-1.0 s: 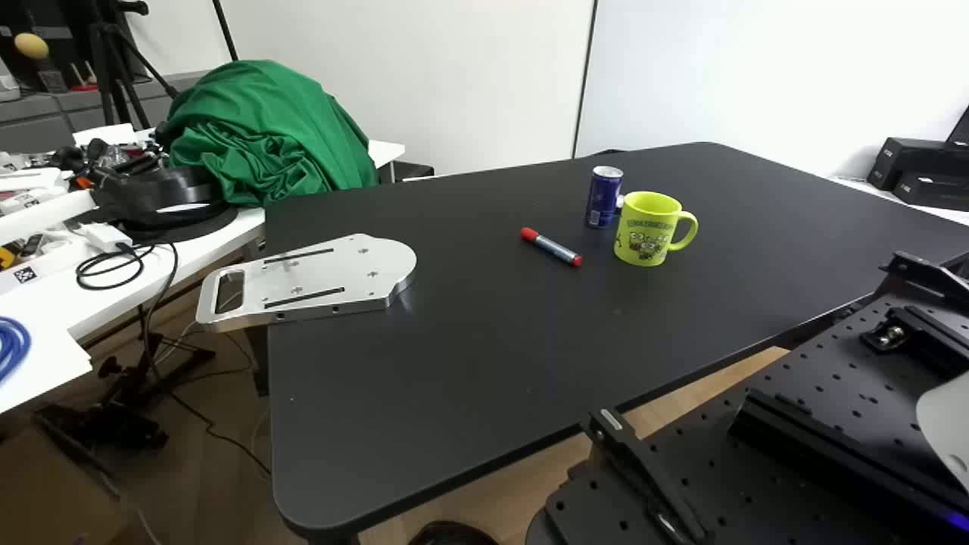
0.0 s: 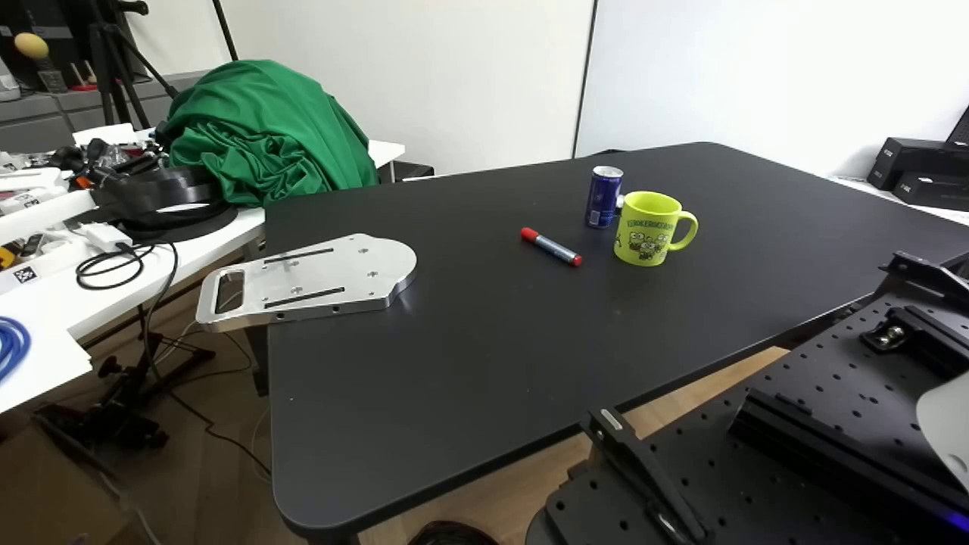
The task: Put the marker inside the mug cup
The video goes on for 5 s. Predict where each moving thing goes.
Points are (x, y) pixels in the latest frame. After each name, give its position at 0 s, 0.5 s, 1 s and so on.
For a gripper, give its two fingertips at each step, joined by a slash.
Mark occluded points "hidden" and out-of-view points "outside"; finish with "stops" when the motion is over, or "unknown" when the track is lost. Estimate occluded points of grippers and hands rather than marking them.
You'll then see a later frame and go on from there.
grey marker with red ends: (551, 247) (551, 247) (551, 247) (551, 247) (551, 247) (553, 246) (561, 237) (569, 209) (572, 164) (661, 83) (716, 88)
gripper: outside (597, 57)/(557, 64) (567, 148)/(531, 160) (561, 210)/(526, 226) (574, 234)/(541, 251) (583, 247)/(560, 259) (575, 240)/(567, 244) (582, 214)/(573, 217) (581, 167)/(571, 169) (675, 76)/(662, 77) (733, 78)/(719, 78)

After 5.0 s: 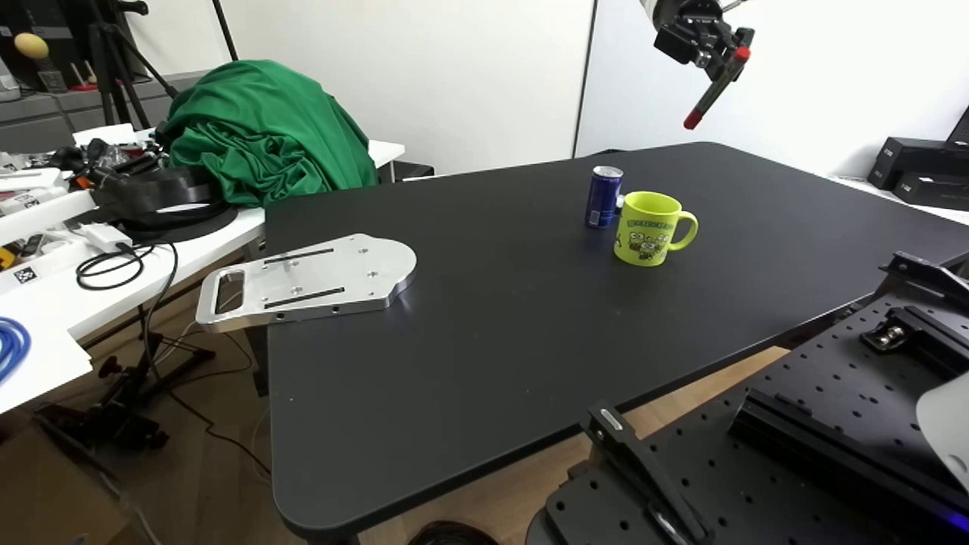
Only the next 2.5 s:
grey marker with red ends: (716, 88) (688, 149) (669, 192) (647, 227) stops
gripper: (733, 78)/(719, 78) (701, 143)/(687, 142) (684, 178)/(671, 177) (675, 197)/(649, 195) (656, 140)/(605, 132) (667, 48)/(615, 47)

